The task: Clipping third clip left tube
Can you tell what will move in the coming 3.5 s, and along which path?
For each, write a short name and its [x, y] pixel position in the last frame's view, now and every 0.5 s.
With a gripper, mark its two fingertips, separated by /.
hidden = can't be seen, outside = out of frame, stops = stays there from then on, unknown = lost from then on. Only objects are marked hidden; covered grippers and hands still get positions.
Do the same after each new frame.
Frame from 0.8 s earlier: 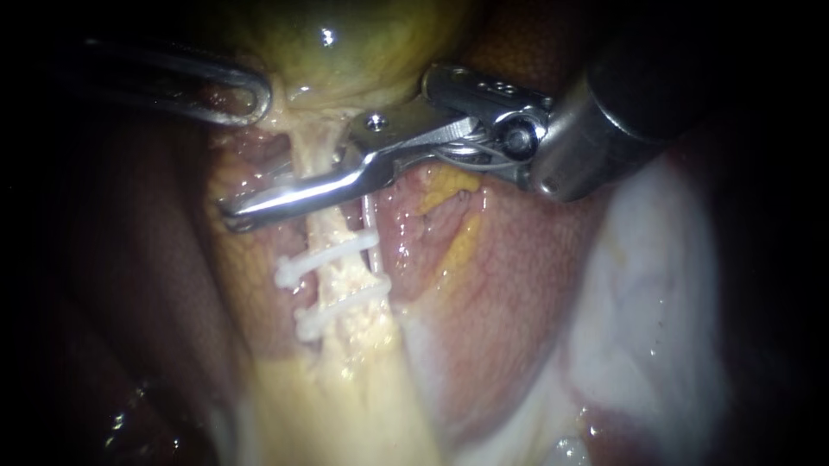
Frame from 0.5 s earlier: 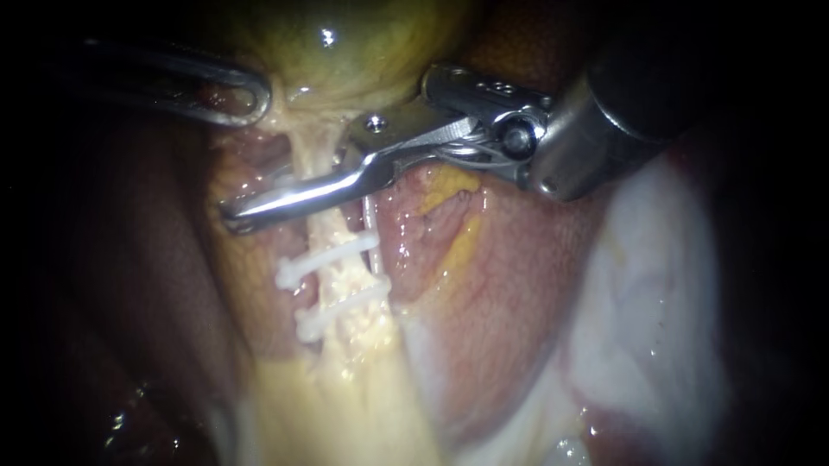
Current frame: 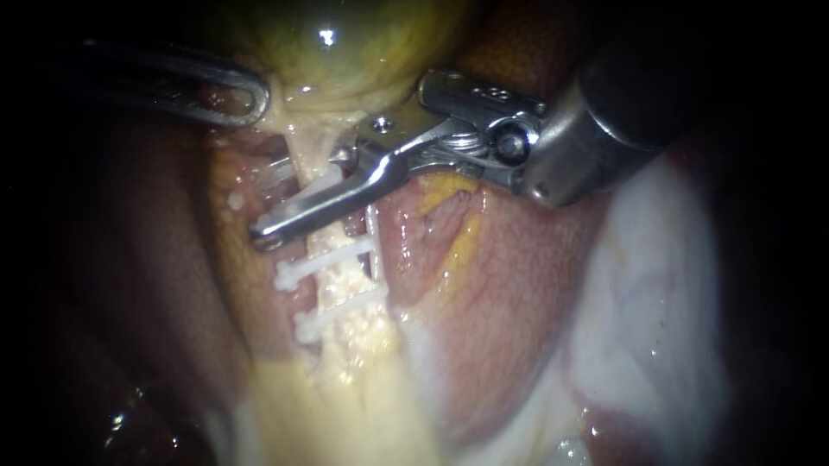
white surgical clip: [294, 190] [301, 192] [299, 195] [313, 192] [322, 191] [309, 189] [304, 173] [297, 171]
right gripper: [255, 242]/[249, 189] [256, 247]/[256, 170] [257, 250]/[254, 178] [275, 245]/[267, 176] [286, 242]/[270, 177] [275, 237]/[250, 177] [261, 217]/[242, 163] [240, 205]/[233, 176]

